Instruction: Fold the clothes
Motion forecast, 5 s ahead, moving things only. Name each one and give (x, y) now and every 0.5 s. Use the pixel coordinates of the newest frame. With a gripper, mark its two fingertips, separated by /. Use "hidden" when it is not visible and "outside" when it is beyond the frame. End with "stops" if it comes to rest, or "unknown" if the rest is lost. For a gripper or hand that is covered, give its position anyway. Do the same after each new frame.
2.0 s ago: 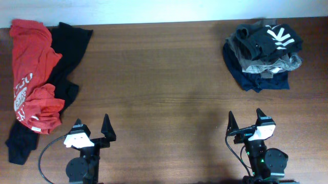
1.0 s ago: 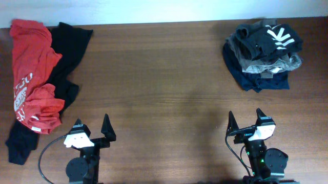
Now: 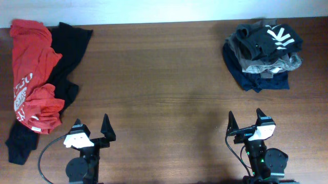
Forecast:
red T-shirt with white logos: (35, 77) (35, 77) (35, 77) (35, 77) (35, 77) (35, 77) (35, 77) (35, 77) (35, 77) (35, 76) (52, 66)
robot's left gripper: (79, 120)/(104, 115) (75, 121)/(100, 114) (71, 120)/(97, 113) (64, 106)/(92, 97) (69, 75)/(98, 68) (62, 63)/(92, 60) (27, 93)/(49, 79) (29, 92)/(49, 84) (28, 93)/(46, 86) (40, 93)/(41, 92) (23, 53)/(24, 52)
robot's right gripper: (231, 112)/(257, 109) (231, 112)/(256, 109) (232, 110)/(257, 108) (236, 99)/(263, 98) (236, 83)/(263, 82) (218, 82)/(235, 82) (210, 89)/(227, 87) (206, 92)/(224, 89) (207, 92)/(225, 89) (207, 92)/(225, 89) (207, 90)/(224, 87)

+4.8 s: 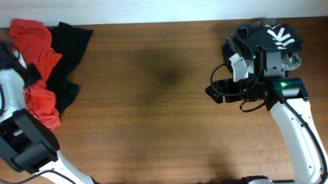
red T-shirt with white logos: (34, 75) (79, 54) (125, 34) (150, 47) (139, 50) (137, 53) (134, 61) (133, 69) (131, 70) (126, 68) (125, 66)
robot's left gripper: (31, 81)/(31, 80) (45, 5)/(46, 5) outside outside outside outside outside outside outside outside outside
robot's right gripper: (207, 90)/(224, 87) (207, 88)/(224, 85) (215, 70)/(233, 65) (190, 55)/(203, 45) (170, 58)/(184, 50) (168, 64)/(181, 53) (146, 72)/(157, 58) (147, 60)/(147, 60) (156, 60)/(163, 53) (146, 84)/(153, 74) (140, 81)/(148, 71)

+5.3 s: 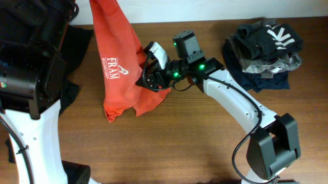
red T-shirt with white logos: (125, 66) (127, 66) (128, 57) (127, 43) (111, 75) (135, 74) (145, 69) (146, 76) stops
robot's left gripper: outside outside outside outside outside outside outside (69, 23)/(101, 19) (70, 59)/(102, 51) (81, 98)/(108, 89) (92, 119)/(116, 110)
robot's right gripper: (136, 83)/(142, 73) (142, 81)/(142, 81) (183, 44)/(183, 44) (220, 42)/(220, 41) (219, 56)/(219, 56) (199, 53)/(200, 53) (199, 36)/(217, 34) (211, 49)/(232, 51) (223, 63)/(249, 64) (215, 85)/(240, 85) (212, 91)/(237, 93)

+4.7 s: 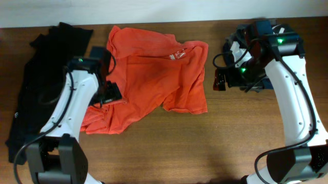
red T-shirt with white logos: (147, 77) (147, 77) (147, 77) (147, 77) (147, 77) (147, 77) (147, 77) (147, 77) (147, 77) (145, 77) (138, 77)
robot's left gripper: (86, 108)/(112, 100) (92, 117)/(116, 108) (95, 99)/(119, 95) (104, 92)/(124, 94) (109, 96)/(125, 100) (109, 91)/(119, 93) (111, 88)/(119, 90) (115, 94)/(125, 95) (120, 97)/(124, 98) (115, 81)/(115, 81) (77, 48)/(77, 48)
robot's right gripper: (214, 88)/(240, 88) (210, 92)/(234, 94) (209, 88)/(231, 90) (208, 83)/(230, 83) stops

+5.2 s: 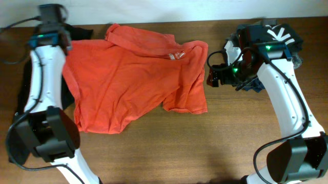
robot's left gripper: (44, 45)/(52, 44) (56, 62)/(83, 59) (67, 72)/(99, 67) (74, 101)/(102, 90) (85, 130)/(110, 120) (95, 142)/(112, 134) (103, 134)/(109, 131) (102, 132)/(111, 128) (102, 133)/(113, 127) (107, 127)/(108, 126) (106, 111)/(106, 111)
robot's right gripper: (208, 82)/(230, 83) (208, 85)/(230, 86) (216, 95)/(239, 95) (214, 108)/(237, 110) (207, 113)/(227, 116) stops

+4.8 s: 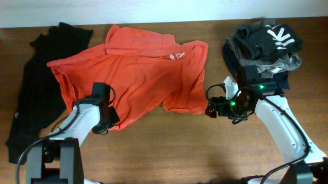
red T-shirt with white logos: (132, 77) (138, 70) (139, 68) (139, 67) (139, 67) (139, 67) (141, 70) (148, 76) (153, 80) (150, 84) (148, 84)
robot's left gripper: (107, 125)/(108, 125) (95, 86)/(96, 86) (87, 82)/(87, 82) (89, 77)/(89, 77) (89, 77)/(89, 77) (91, 76)/(91, 76) (93, 77)/(93, 77) (89, 71)/(89, 71) (94, 83)/(95, 83) (100, 86)/(100, 86) (87, 92)/(106, 93)
robot's right gripper: (206, 112)/(226, 115) (206, 112)/(226, 114) (206, 113)/(225, 115) (203, 104)/(221, 105) (190, 109)/(207, 107) (196, 107)/(206, 107) (204, 109)/(204, 109) (228, 97)/(228, 97) (244, 94)/(244, 94) (240, 98)/(240, 98) (236, 98)/(236, 98)

